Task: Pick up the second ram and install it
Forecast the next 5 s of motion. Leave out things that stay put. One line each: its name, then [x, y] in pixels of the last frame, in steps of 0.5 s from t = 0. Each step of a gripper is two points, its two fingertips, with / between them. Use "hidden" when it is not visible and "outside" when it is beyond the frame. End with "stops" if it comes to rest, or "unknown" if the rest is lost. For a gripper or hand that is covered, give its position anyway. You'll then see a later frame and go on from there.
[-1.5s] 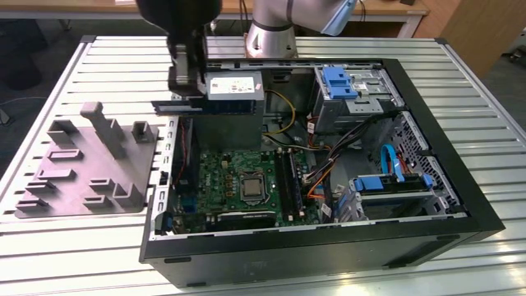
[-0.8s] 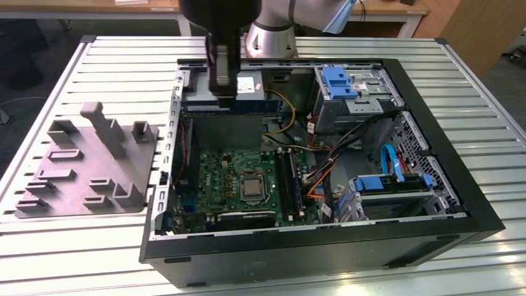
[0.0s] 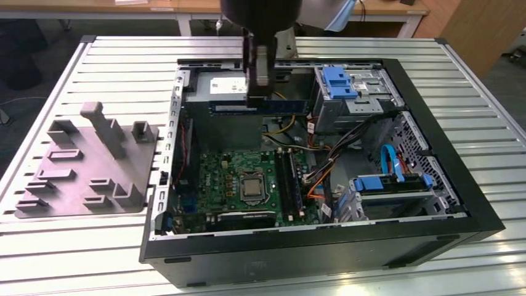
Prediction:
blue RAM stick: [258, 107] [263, 108] [267, 109] [271, 110] [272, 114] [273, 117] [273, 121] [274, 123] [274, 125] stops
gripper: [253, 111]/[253, 112] [265, 110]/[265, 111] [265, 111]/[265, 111] [268, 113]/[268, 114] [271, 116]/[272, 117] [271, 119]/[271, 120] [271, 123]/[271, 124] [271, 127]/[271, 128] [271, 130]/[271, 131] stops

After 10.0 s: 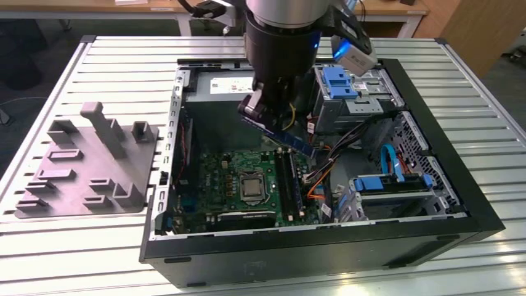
blue RAM stick: [278, 134] [278, 136] [279, 137] [279, 139] [280, 141] [280, 143] [280, 145] [280, 146] stops

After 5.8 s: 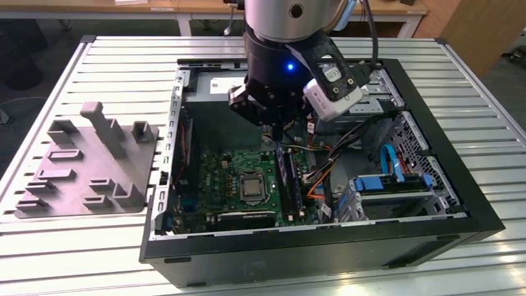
blue RAM stick: [279, 151] [279, 154] [279, 155] [283, 157] [285, 160] [286, 163] [286, 165] [286, 168] [285, 169] stops
gripper: [278, 142]/[277, 142] [278, 145]/[277, 146] [278, 147]/[277, 147] [279, 148]/[278, 148] [286, 149]/[285, 150] [287, 153]/[286, 153] [286, 156]/[285, 156] [286, 158]/[285, 158] [286, 161]/[285, 161] [285, 164]/[284, 164] [285, 166]/[284, 166]

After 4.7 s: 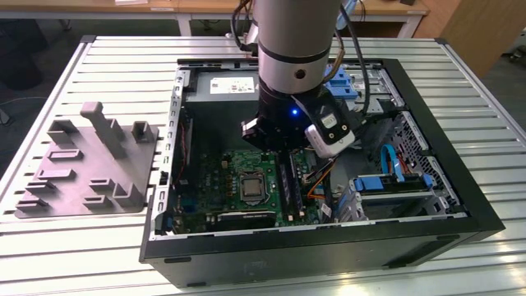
blue RAM stick: [284, 172] [284, 173] [284, 175] [284, 175] [286, 176] [288, 177] [288, 178] stops
gripper: [285, 164]/[284, 165] [285, 168]/[284, 168] [285, 170]/[284, 170] [285, 171]/[284, 171] [286, 171]/[285, 171] [289, 172]/[288, 172] [288, 174]/[288, 174] stops

